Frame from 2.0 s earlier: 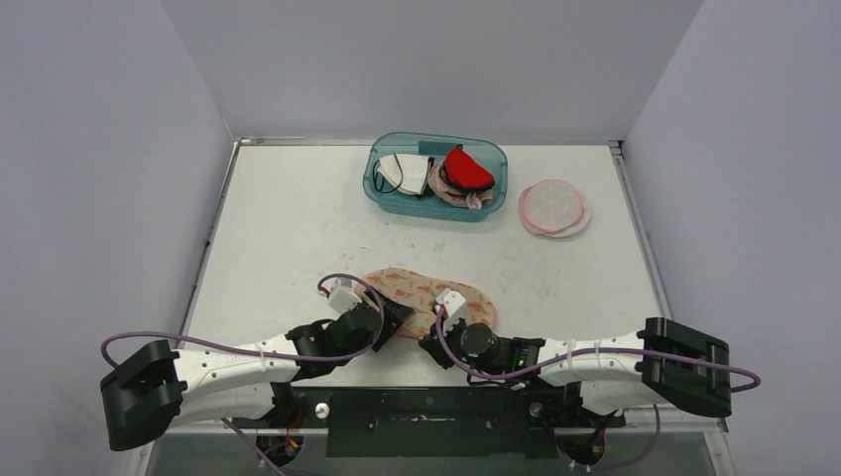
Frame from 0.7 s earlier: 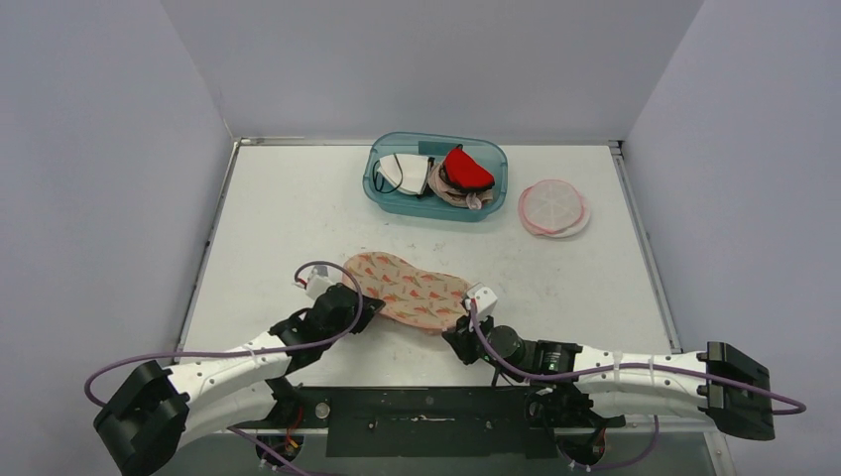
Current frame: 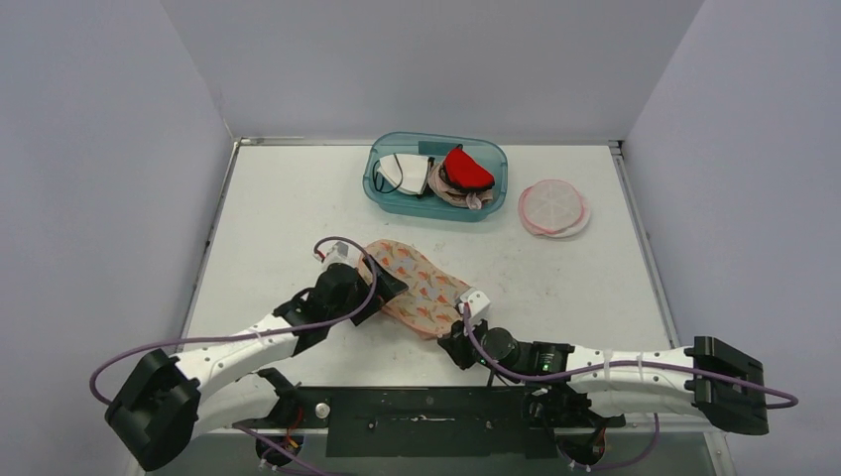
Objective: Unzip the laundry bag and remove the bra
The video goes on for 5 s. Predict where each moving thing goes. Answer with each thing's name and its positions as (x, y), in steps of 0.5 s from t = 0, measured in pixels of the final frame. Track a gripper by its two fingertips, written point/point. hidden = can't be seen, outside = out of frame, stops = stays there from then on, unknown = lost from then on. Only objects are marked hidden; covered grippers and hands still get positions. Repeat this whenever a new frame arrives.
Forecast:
robot's left gripper: (380, 305)/(406, 286) (387, 350)/(411, 332) (398, 329)/(404, 323) (400, 322)/(401, 321) (396, 318)/(398, 317) (390, 318)/(413, 304) (391, 340)/(413, 325) (384, 343)/(403, 327) (390, 323)/(391, 322) (390, 317)/(391, 315) (387, 319)/(403, 306)
robot's right gripper: (439, 340)/(441, 338) (417, 347)/(419, 345) (406, 347)/(409, 344) (414, 341)/(416, 338) (440, 341)/(443, 339) (441, 344)/(444, 342) (417, 347)/(419, 344) (402, 346)/(405, 343) (402, 346)/(404, 343) (422, 340)/(425, 338) (438, 342)/(441, 340)

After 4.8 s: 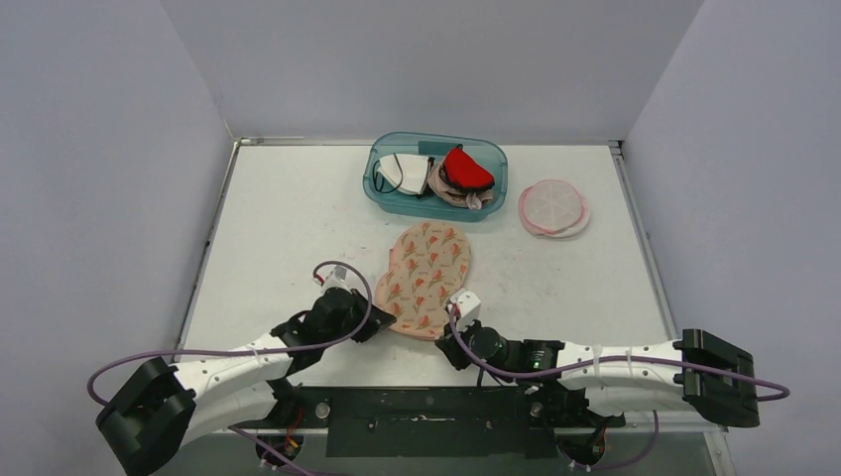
peach patterned laundry bag: (423, 280) (426, 281) (421, 281) (431, 288) (430, 289) (430, 289) (427, 289) (429, 284) (430, 284) (431, 285) (442, 288)
robot's left gripper: (392, 318)/(393, 317) (392, 337)/(414, 321) (394, 342)/(412, 327) (399, 329)/(400, 328) (399, 330)/(400, 328) (398, 330)/(400, 328) (396, 330)/(397, 328) (401, 333)/(421, 315) (368, 312)/(397, 303) (374, 298)/(402, 291) (417, 332)/(443, 332)
robot's right gripper: (437, 342)/(439, 340) (433, 347)/(435, 344) (409, 347)/(412, 345) (411, 347)/(413, 344) (427, 347)/(430, 345) (435, 345)/(438, 342) (430, 349)/(449, 334) (449, 320)/(480, 315) (455, 308)/(486, 306) (455, 315)/(485, 312) (469, 310)/(500, 310)

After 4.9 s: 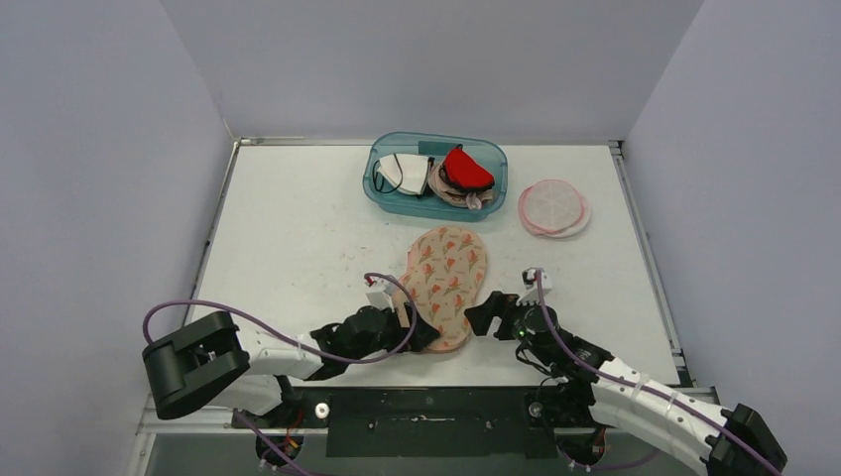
peach patterned laundry bag: (442, 288) (447, 284) (447, 284) (447, 284) (447, 285) (447, 285) (459, 285) (480, 290) (481, 292) (481, 292) (473, 292)
robot's left gripper: (414, 332)/(439, 332) (407, 320)/(439, 318) (340, 321)/(367, 305) (331, 330)/(358, 311) (336, 332)/(362, 313) (354, 314)/(384, 302) (376, 288)/(409, 279) (383, 281)/(414, 273) (389, 279)/(418, 272) (412, 271)/(419, 269) (396, 288)/(397, 288)
robot's right gripper: (466, 311)/(497, 310) (469, 294)/(503, 289) (409, 319)/(435, 301) (393, 311)/(418, 292) (411, 305)/(414, 302) (463, 290)/(467, 288) (514, 299)/(519, 299) (507, 287)/(544, 291) (457, 305)/(494, 296) (462, 313)/(494, 305) (468, 317)/(502, 311)

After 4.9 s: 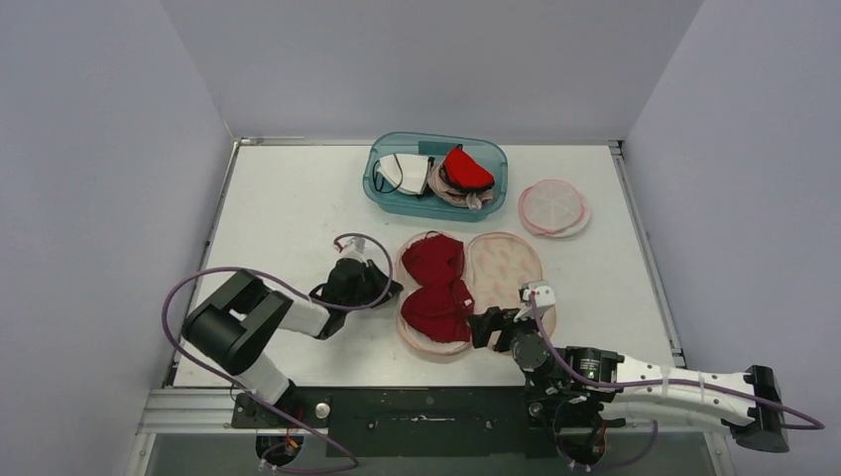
peach patterned laundry bag: (474, 292) (459, 289) (459, 289) (460, 289) (460, 289) (460, 289) stops
dark red bra: (436, 289) (427, 292) (429, 292) (430, 292) (430, 291) (429, 291) (429, 291) (427, 290) (422, 283) (421, 286) (419, 289)
robot's left gripper: (400, 286)/(401, 286) (389, 301)/(390, 300) (373, 301)/(384, 289) (416, 273)/(417, 273) (413, 290)/(414, 290) (409, 291)/(411, 290) (407, 279)/(411, 278) (413, 298)/(414, 297) stops
robot's right gripper: (469, 316)/(502, 310) (451, 296)/(480, 294) (454, 278)/(479, 274) (452, 282)/(477, 278) (445, 287)/(469, 284) (431, 277)/(456, 273) (432, 279)/(457, 276) (428, 280)/(451, 277) (425, 282)/(448, 279) (414, 286)/(435, 283) (417, 290)/(427, 290)

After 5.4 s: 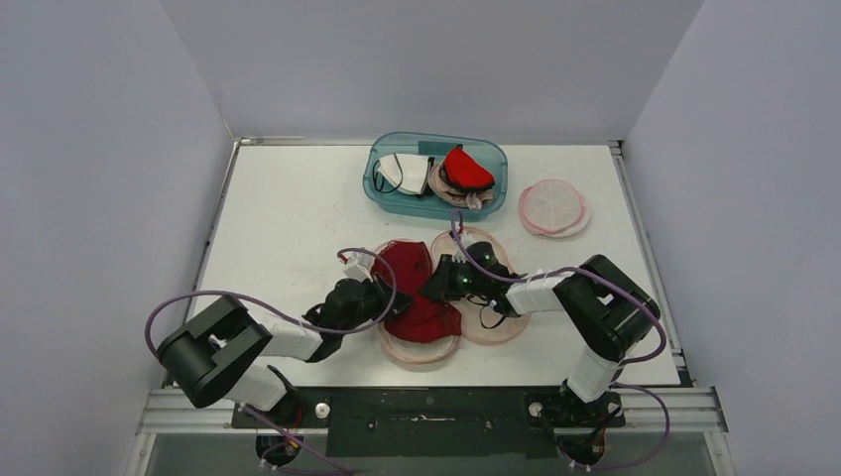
dark red bra: (415, 293) (429, 290) (440, 275) (444, 229) (445, 175) (453, 151) (431, 136) (426, 155) (430, 168) stops
robot's left gripper: (411, 297)/(412, 297) (394, 283)/(395, 283) (380, 283)/(382, 283) (373, 284)/(374, 284) (368, 280)/(369, 279) (361, 285)/(362, 285) (357, 293)/(358, 292) stops
robot's right gripper: (420, 291)/(423, 291) (423, 287)/(426, 287) (429, 261)/(432, 260) (448, 195)/(451, 195) (459, 141)/(462, 143) (466, 117)/(468, 120) (447, 104)/(448, 107) (435, 127)/(436, 130) (422, 134)/(433, 153) (429, 131)/(452, 152) (438, 140)/(468, 154)

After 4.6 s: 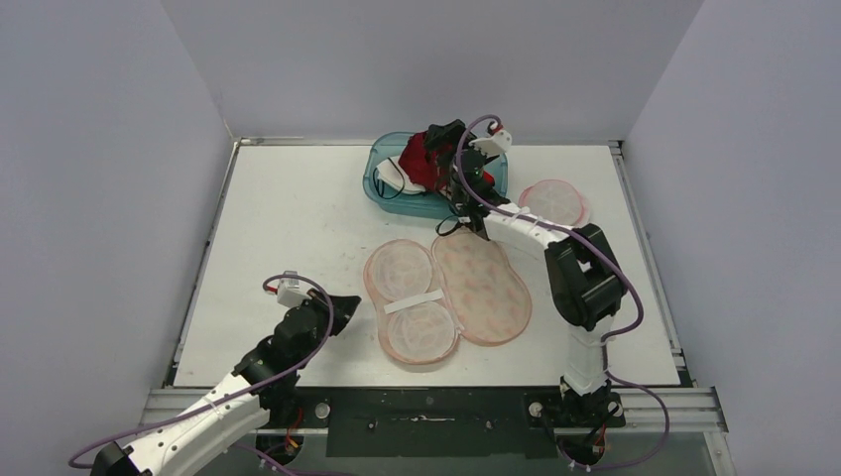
robot's left gripper: (357, 298)/(357, 297) (358, 298)/(359, 298) (360, 297)/(361, 297) (367, 254)/(379, 246) (407, 167)/(442, 169) (407, 154)/(437, 159) (418, 169)/(431, 172) (417, 174)/(419, 175) (418, 155)/(420, 156) (415, 154)/(417, 156) (410, 167)/(422, 181)
robot's right gripper: (433, 127)/(459, 146) (432, 147)/(462, 159) (442, 173)/(474, 186) (457, 137)/(490, 153) (476, 130)/(504, 150) (470, 132)/(496, 151) (471, 127)/(496, 148) (464, 134)/(485, 156) (460, 140)/(472, 158) (472, 149)/(477, 155) (480, 149)/(490, 158)

